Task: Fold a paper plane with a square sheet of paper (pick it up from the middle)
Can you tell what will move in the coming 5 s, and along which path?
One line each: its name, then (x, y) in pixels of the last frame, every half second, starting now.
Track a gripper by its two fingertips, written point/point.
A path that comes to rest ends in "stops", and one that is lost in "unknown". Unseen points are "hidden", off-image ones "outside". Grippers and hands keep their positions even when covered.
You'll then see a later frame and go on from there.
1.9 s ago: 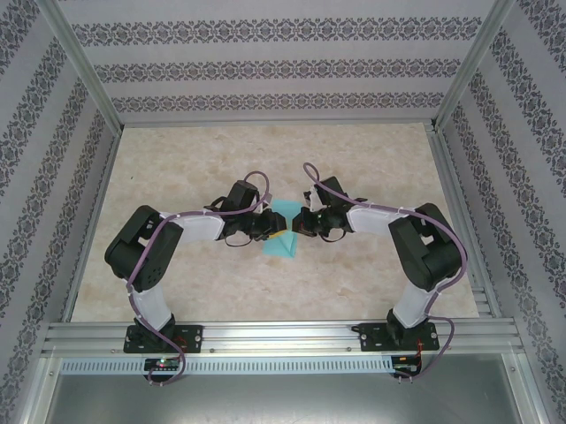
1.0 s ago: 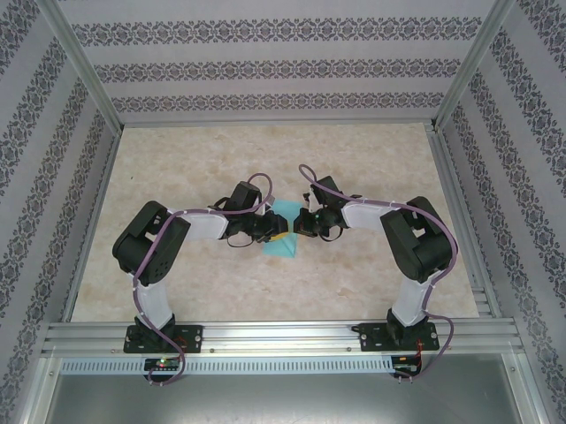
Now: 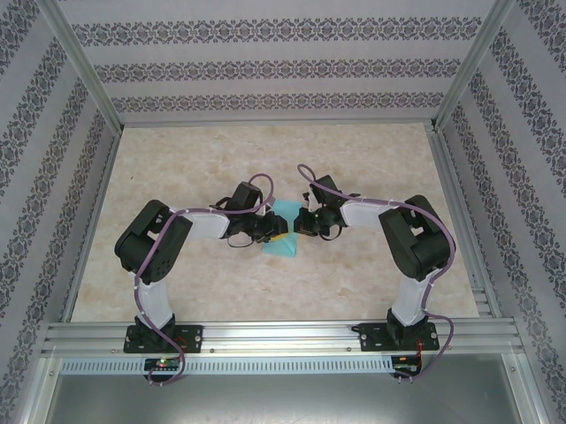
robot's left gripper: (284, 235)/(289, 232) (283, 237)/(288, 234) (283, 238)/(287, 235) (283, 238)/(287, 236) (283, 238)/(287, 236) (281, 234)/(285, 232) (277, 230)/(281, 228) (272, 231)/(276, 230) (275, 226)/(279, 225) (271, 227)/(275, 226) (266, 227)/(271, 225)

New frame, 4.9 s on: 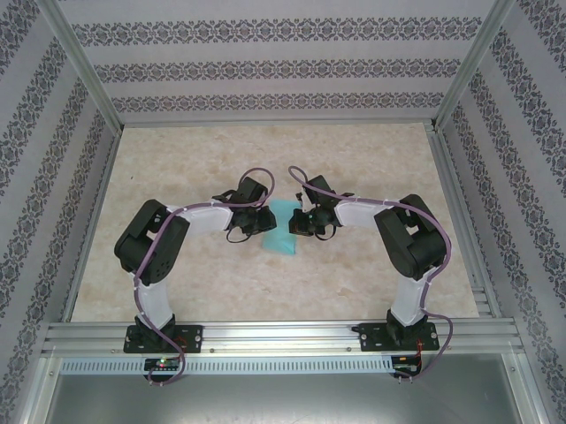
robot's right gripper: (291, 232)/(292, 232) (291, 232)/(292, 232) (290, 231)/(292, 231) (288, 231)/(291, 232) (284, 249)/(287, 249) (286, 249)/(288, 250) (287, 250)/(289, 251) (289, 252)/(291, 252) stops

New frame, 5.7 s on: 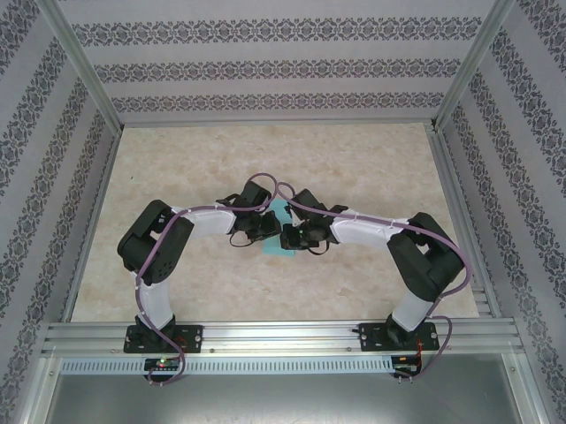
robot's left gripper: (275, 234)/(278, 233) (275, 234)/(278, 233) (275, 234)/(278, 233) (276, 234)/(278, 233) (277, 233)/(281, 232) (282, 240)/(285, 240) (282, 241)/(284, 240) (278, 236)/(280, 235) (271, 224)/(273, 224) (277, 222)/(279, 221) (276, 229)/(277, 228)
robot's right gripper: (283, 245)/(285, 245) (288, 251)/(290, 251) (294, 257)/(296, 257) (288, 245)/(290, 246) (290, 250)/(291, 250) stops

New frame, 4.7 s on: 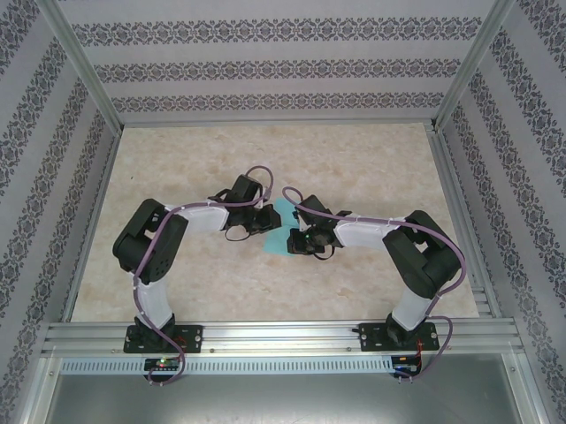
robot's right gripper: (291, 250)/(292, 250) (293, 250)/(295, 251) (284, 237)/(286, 237) (279, 239)/(279, 239) (281, 238)/(281, 239) (281, 240)/(281, 240) (286, 247)/(286, 247) (291, 251)/(291, 251) (294, 254)/(294, 254) (305, 255)/(308, 256) (296, 219)/(305, 223)

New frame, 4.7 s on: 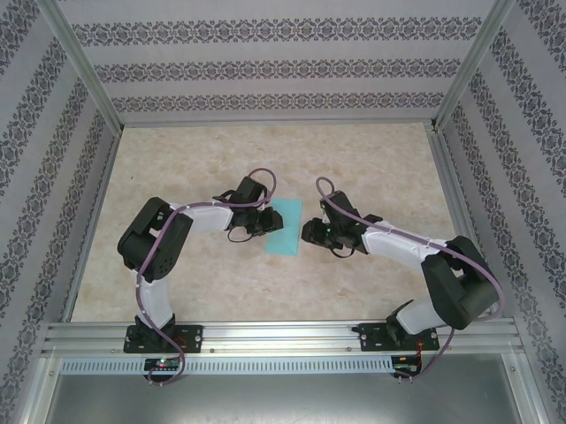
light blue paper sheet: (284, 227) (284, 227) (284, 227) (284, 227) (284, 226) (279, 216) (261, 187) (256, 184) (269, 198) (279, 210) (279, 216)
robot's left gripper: (276, 229)/(281, 227) (268, 222)/(278, 219) (271, 229)/(281, 225) (275, 232)/(284, 228) (280, 232)/(285, 230) (277, 223)/(277, 223) (260, 194)/(261, 194) (260, 199)/(260, 199) (273, 214)/(274, 214) (278, 220)/(290, 226) (255, 200)/(283, 201)
robot's right gripper: (304, 236)/(313, 238) (292, 222)/(301, 226) (292, 224)/(294, 225) (294, 225)/(295, 226) (294, 224)/(297, 226) (306, 202)/(327, 212) (329, 195)/(355, 209) (360, 203)/(385, 222) (368, 206)/(392, 226) (368, 207)/(392, 228) (337, 198)/(356, 209)

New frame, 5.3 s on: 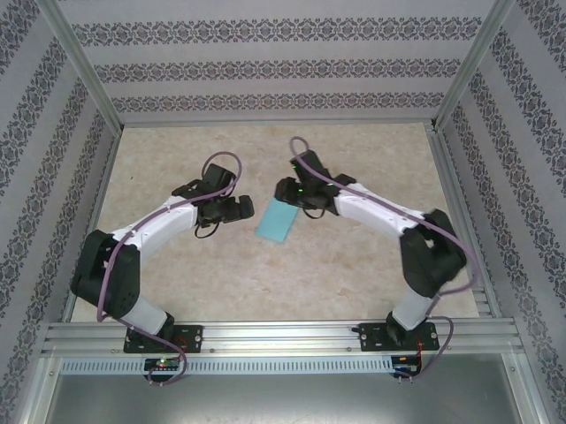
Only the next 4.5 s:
light blue paper sheet: (279, 216) (279, 216) (286, 221) (293, 225) stops
robot's left gripper: (218, 219)/(247, 211) (209, 224)/(237, 213) (217, 220)/(243, 208) (245, 220)/(263, 213) (287, 217)/(297, 214) (287, 221)/(296, 218) (286, 225)/(295, 222) (286, 226)/(295, 223) (283, 216)/(289, 215) (282, 219)/(285, 218)
robot's right gripper: (280, 194)/(293, 198) (257, 213)/(269, 215) (262, 225)/(274, 224) (285, 221)/(301, 224) (305, 235)/(319, 242) (299, 245)/(310, 251) (304, 245)/(307, 246) (298, 233)/(299, 234) (294, 233)/(295, 234) (290, 232)/(292, 233)

